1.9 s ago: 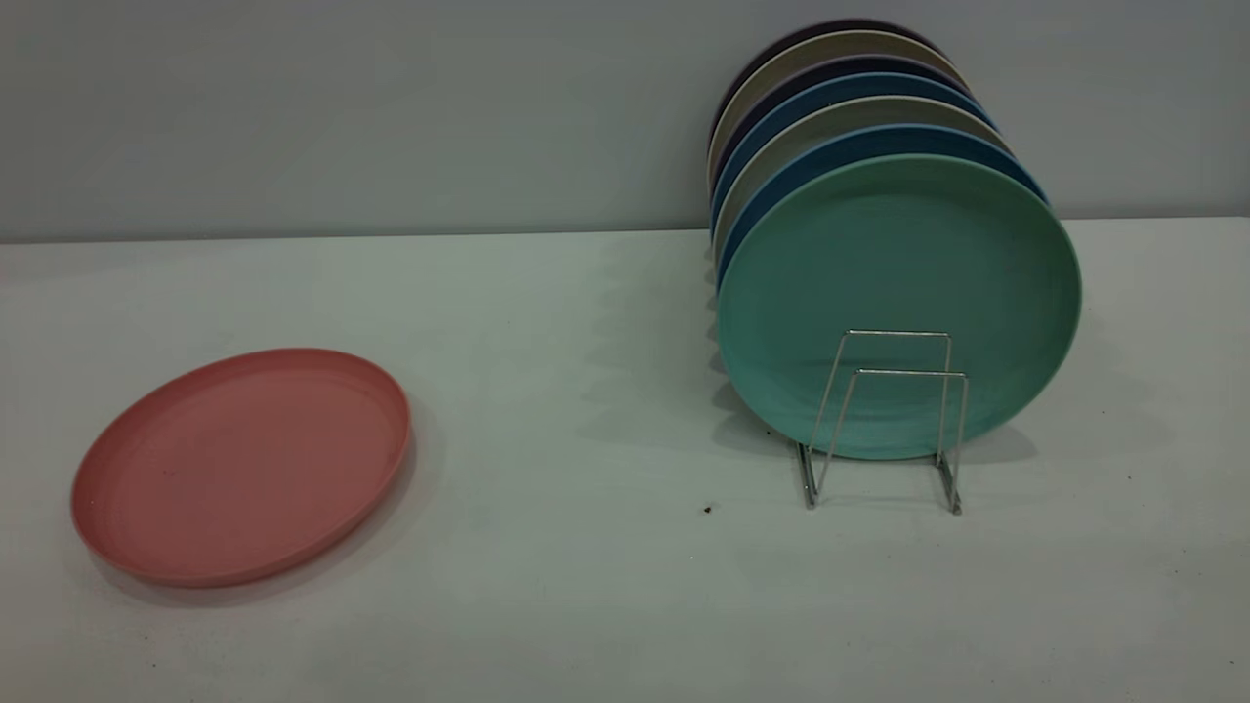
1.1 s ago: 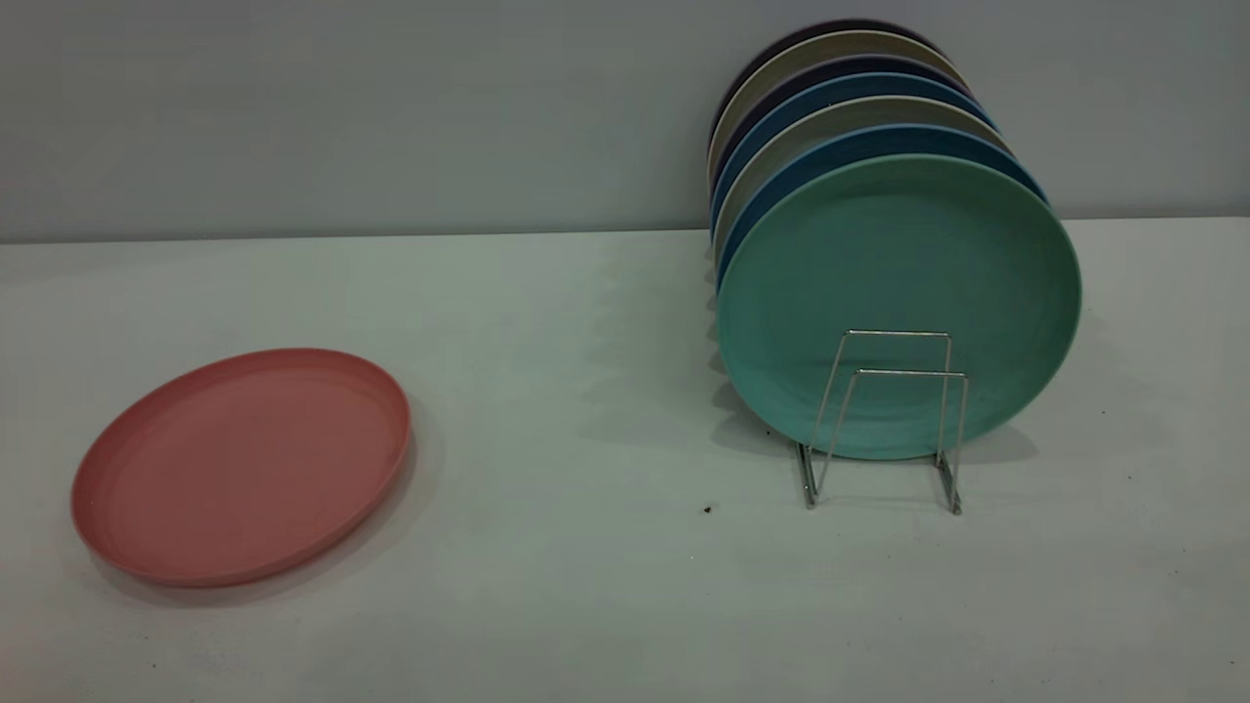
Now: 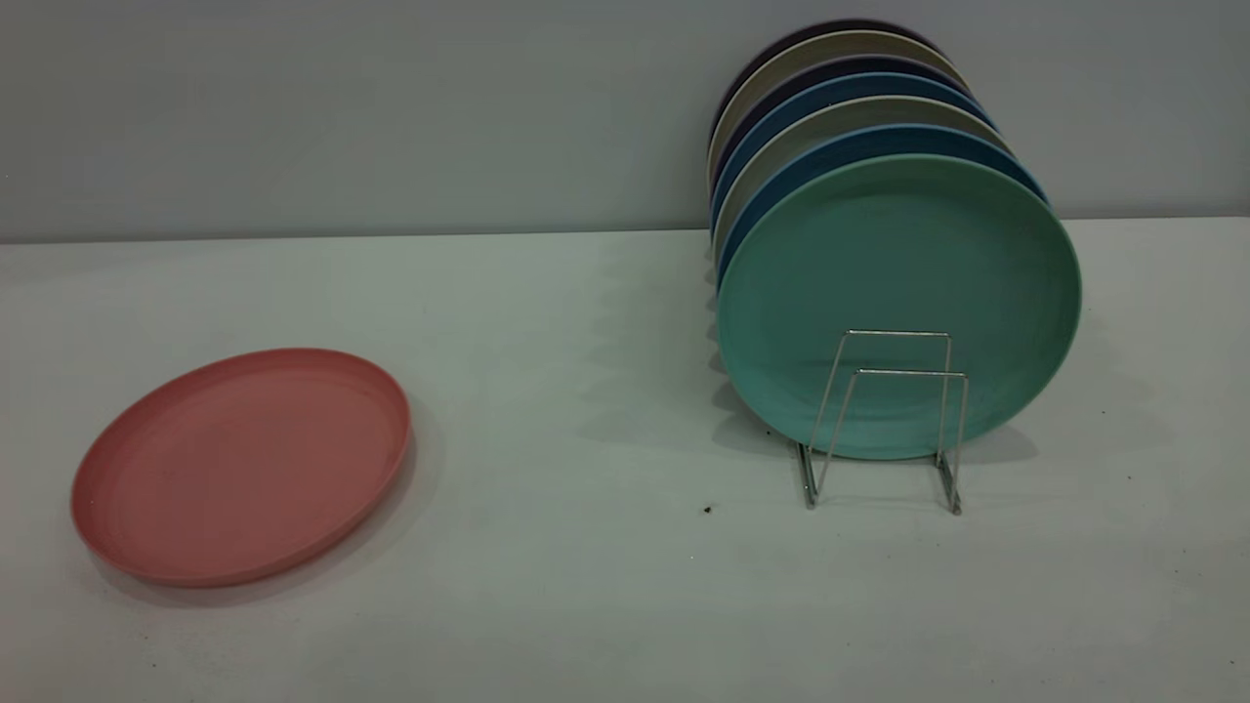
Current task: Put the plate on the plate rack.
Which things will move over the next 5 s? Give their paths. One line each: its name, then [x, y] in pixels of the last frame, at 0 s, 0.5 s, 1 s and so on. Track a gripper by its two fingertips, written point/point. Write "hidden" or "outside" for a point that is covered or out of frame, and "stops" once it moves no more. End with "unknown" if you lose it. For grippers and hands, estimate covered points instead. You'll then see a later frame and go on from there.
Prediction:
robot's left gripper: outside outside outside outside outside outside/[5, 237] outside outside/[11, 474] [21, 479]/[68, 449] [39, 494]/[84, 466] [74, 506]/[108, 488]

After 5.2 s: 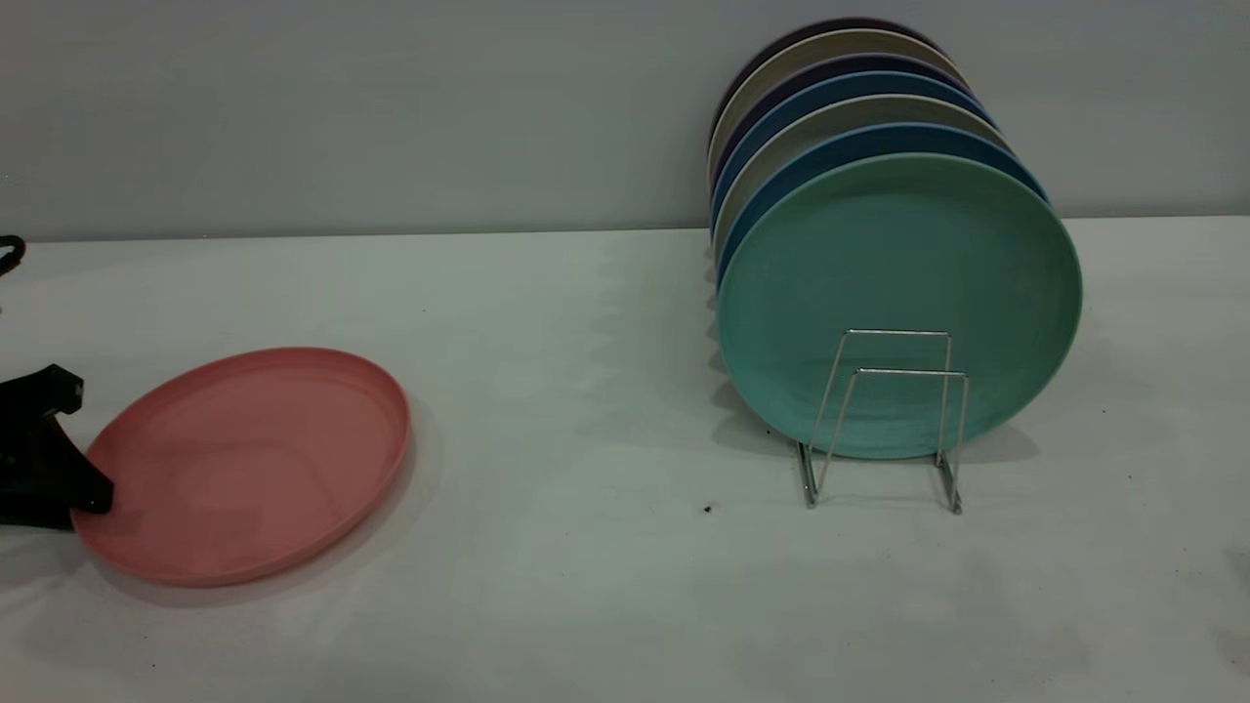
pink plate: [242, 467] [252, 470] [305, 342] [428, 304] [556, 318] [661, 316] [716, 312] [749, 325] [783, 339] [796, 340] [802, 337]
robot's left gripper: [77, 506]/[104, 491] [98, 477]/[100, 476] [160, 369]/[161, 368] [286, 296]/[288, 295] [404, 310]/[406, 309] [496, 310]/[498, 309] [557, 305]/[559, 304] [590, 312]/[592, 312] [613, 317]/[614, 316] stops
robot's right gripper: outside outside outside outside outside/[1204, 26] [1022, 200]/[1057, 229] [983, 249]/[1014, 277] [966, 277]/[995, 305] [952, 314]/[975, 335] [956, 337]/[968, 345] [959, 334]/[971, 341]

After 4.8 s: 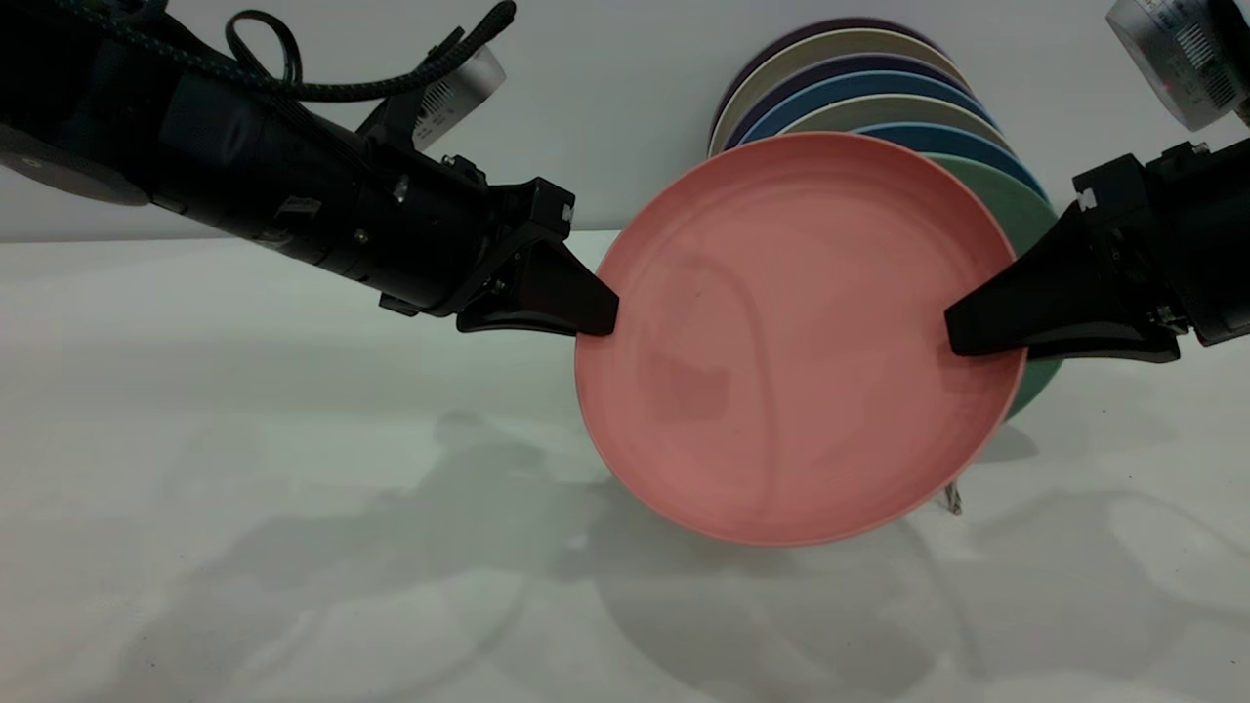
pink plate: [801, 338] [800, 332] [809, 336] [843, 360] [880, 357] [921, 313] [959, 271] [970, 214] [1004, 152] [1004, 152] [990, 139]
robot's left gripper: [609, 317]/[611, 316] [623, 303]/[643, 293] [629, 298]/[665, 278] [562, 173]/[600, 138] [554, 171]/[592, 138] [548, 177]/[587, 146] [538, 181]/[580, 152] [504, 194]/[545, 167] [492, 198]/[533, 172] [493, 195]/[534, 167] [498, 190]/[538, 160]
robot's right gripper: [957, 333]/[969, 341] [960, 335]/[967, 339] [968, 338]/[972, 340] [991, 350]/[993, 351] [1035, 327]/[1037, 327] [1062, 212]/[1064, 210] [1095, 185]/[1097, 182] [1098, 110]/[1100, 107] [1139, 22]/[1141, 19] [1144, 15]/[1146, 12] [1092, 29]/[1093, 26]

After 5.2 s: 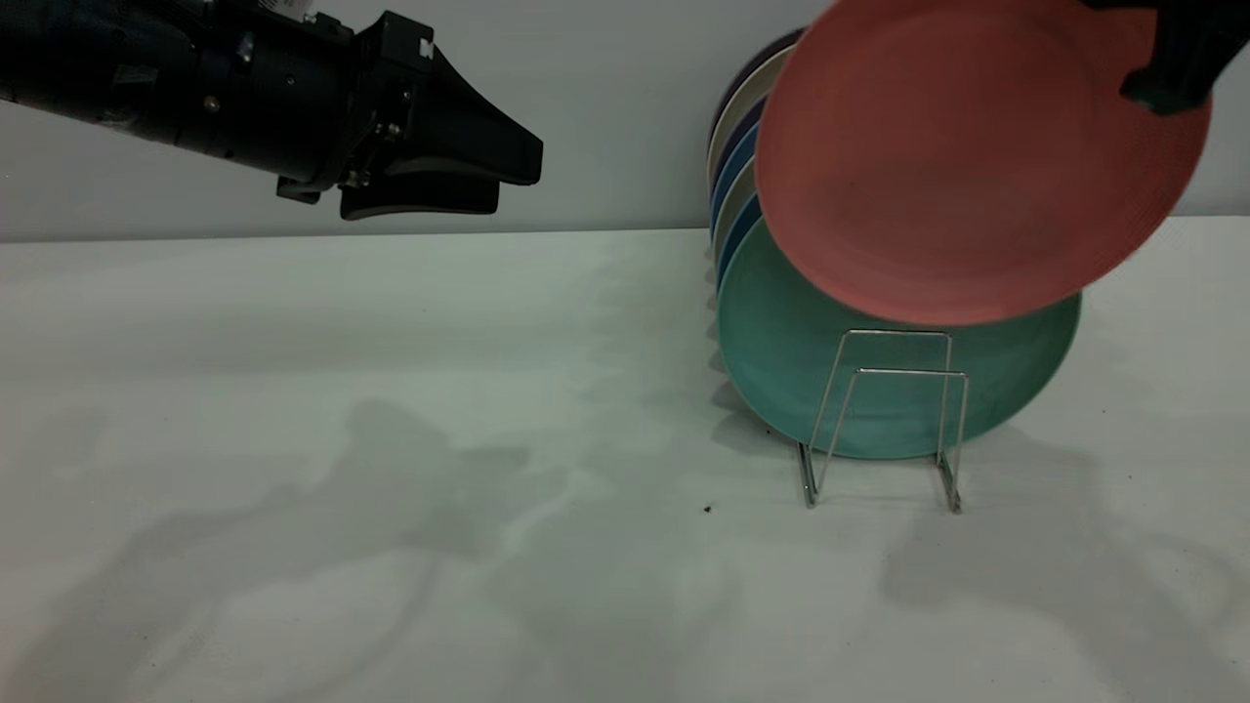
pink plate: [982, 133] [953, 182] [925, 230] [896, 279] [912, 346] [918, 371] stops
robot's left gripper: [498, 190]/[538, 160] [497, 190]/[537, 161] [495, 191]/[535, 162] [494, 191]/[534, 162] [494, 191]/[534, 162] [489, 187]/[529, 159] outside outside outside outside outside
robot's right gripper: outside [1049, 67]/[1050, 63] [1016, 122]/[1018, 118] [987, 160]/[989, 152] [963, 207]/[974, 162] [1005, 82]/[1027, 21] outside outside outside outside outside

